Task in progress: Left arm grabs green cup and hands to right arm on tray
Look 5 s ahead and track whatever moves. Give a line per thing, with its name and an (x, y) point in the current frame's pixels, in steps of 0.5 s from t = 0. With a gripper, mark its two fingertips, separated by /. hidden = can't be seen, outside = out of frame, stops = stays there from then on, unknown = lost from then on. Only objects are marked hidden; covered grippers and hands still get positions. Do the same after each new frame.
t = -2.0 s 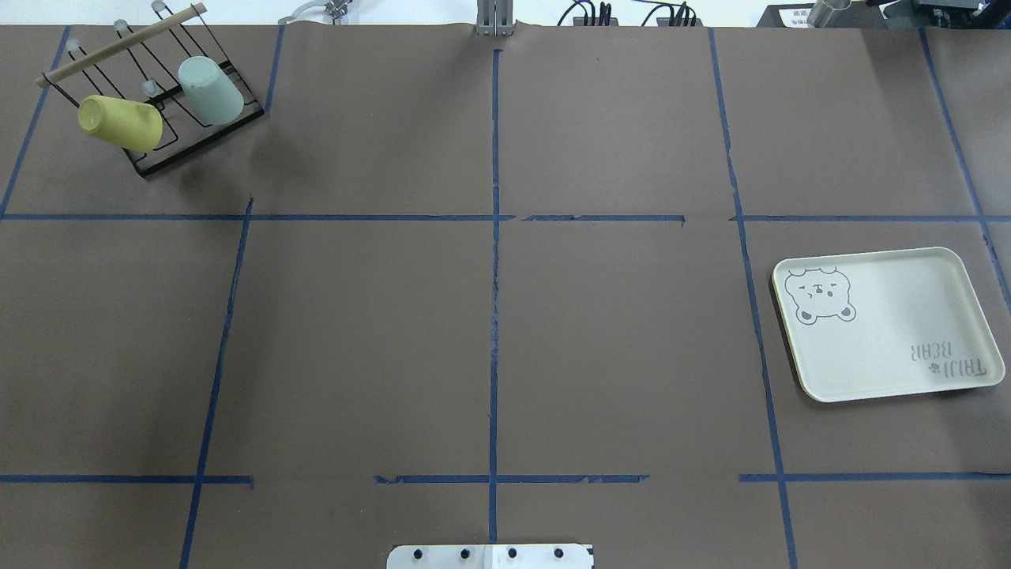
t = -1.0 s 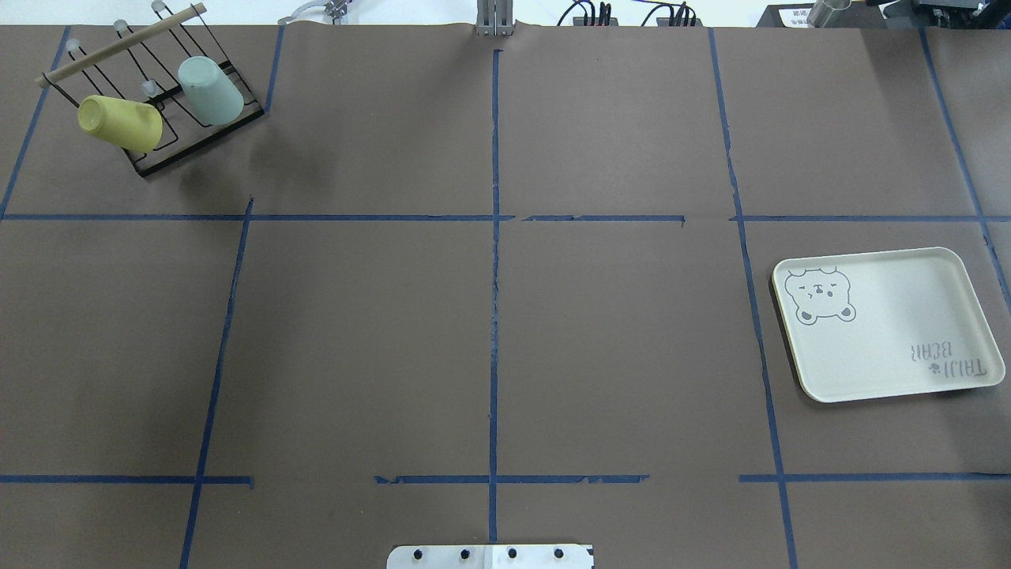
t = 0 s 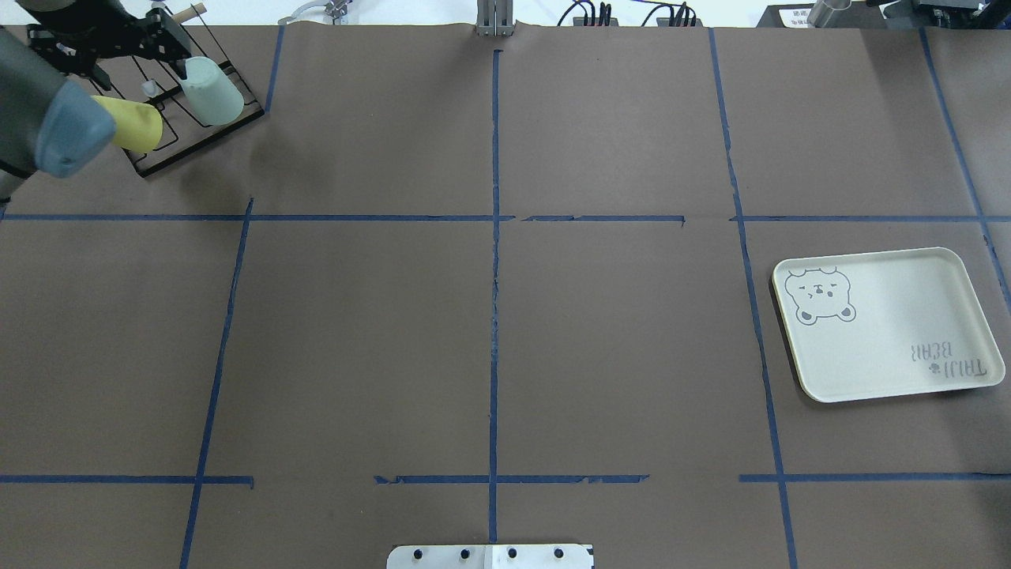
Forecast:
pale green cup: (210, 90) (210, 90) (210, 90) (210, 90) (210, 91) (207, 92) (199, 80) (191, 68) (177, 72) (221, 120) (351, 172)
robot's left gripper: (110, 86)/(181, 76) (158, 61)/(224, 54) (159, 59)/(221, 53) (169, 79)/(231, 73) (179, 94)/(237, 89) (178, 91)/(233, 86) (175, 86)/(230, 81) (168, 63)/(211, 59) (117, 47)/(170, 41) (192, 117)/(244, 105) (333, 189)/(375, 163)
robot's right gripper: outside outside outside outside outside outside outside outside outside outside (974, 278)/outside

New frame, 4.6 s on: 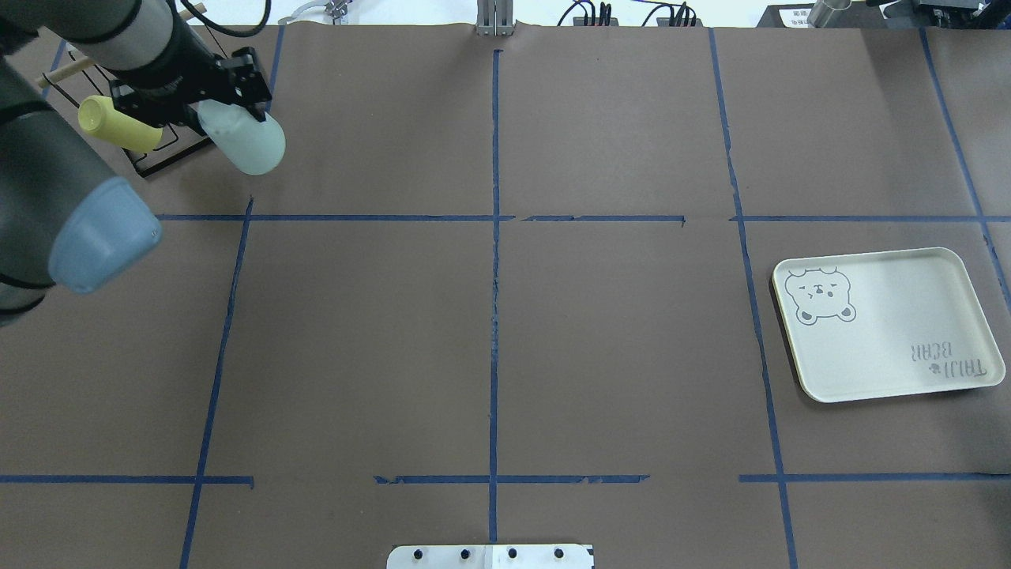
pale green cup: (238, 134) (370, 179) (455, 217) (490, 241) (507, 267) (515, 298) (524, 329) (530, 334) stops
robot's left gripper: (211, 130)/(262, 117) (353, 197)/(393, 167) (431, 234)/(458, 189) (472, 256)/(483, 205) (486, 301)/(482, 251) (498, 336)/(493, 286) (508, 361)/(504, 311) (514, 359)/(510, 310) (518, 364)/(514, 315) (519, 364)/(514, 314) (512, 366)/(503, 298)
robot's right gripper: outside (958, 275)/(1003, 268) (837, 262)/(875, 265) (710, 255)/(738, 273) (645, 285)/(642, 320) (612, 258)/(594, 304) (597, 258)/(581, 305) (585, 278)/(572, 322) (562, 301)/(557, 326) (553, 314)/(552, 320) (551, 317)/(551, 318)

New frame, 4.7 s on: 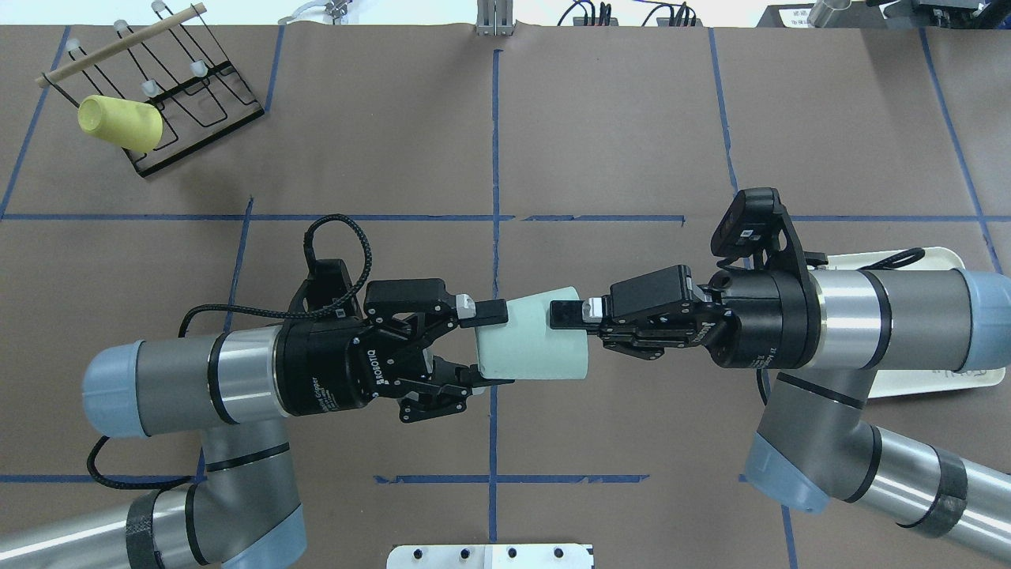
pale green cup: (532, 335) (532, 336) (609, 299) (698, 255) (808, 227) (903, 247) (937, 271) (922, 291) (912, 303) stops
robot's left gripper: (519, 364)/(513, 313) (509, 366)/(498, 293) (503, 357)/(492, 285) (493, 319)/(483, 250) (471, 272)/(476, 207) (440, 258)/(463, 205) (425, 249)/(452, 198) (423, 248)/(451, 198) (425, 247)/(453, 197) (426, 247)/(454, 196) (403, 232)/(438, 182)
robot's right gripper: (551, 316)/(551, 318) (551, 317)/(551, 319) (590, 308)/(590, 309) (713, 238)/(713, 239) (807, 208)/(808, 209) (894, 238)/(895, 238) (911, 277)/(913, 277) (888, 291)/(890, 291) (883, 300)/(885, 299) (868, 304)/(894, 297) (883, 277)/(945, 259)

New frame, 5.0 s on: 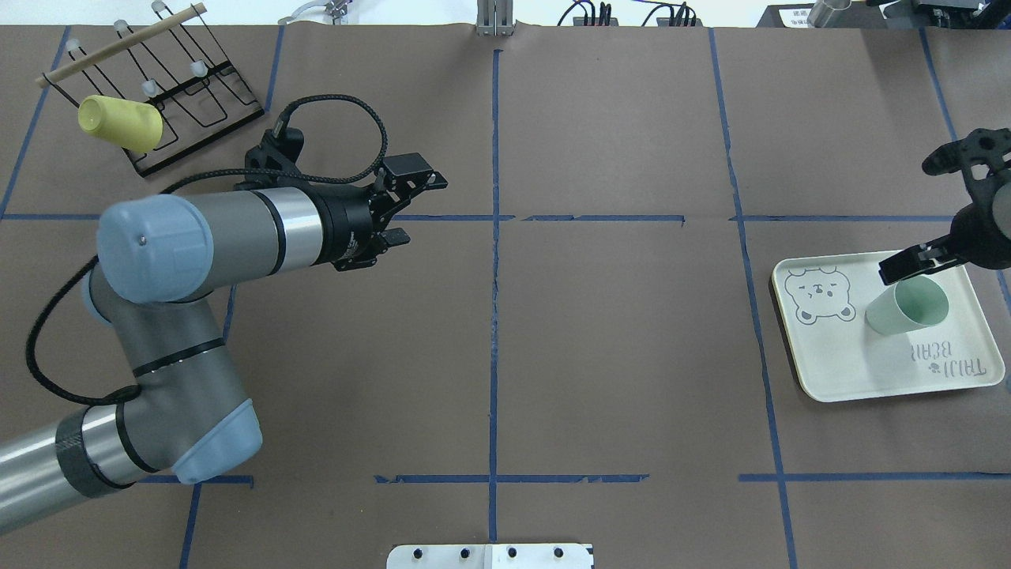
robot's left gripper: (403, 232)/(438, 182) (253, 216)/(321, 194) (29, 160)/(112, 178) outside outside outside outside outside outside outside outside
robot's right gripper: (883, 277)/(945, 259) (985, 235)/outside outside outside outside outside outside outside outside outside outside

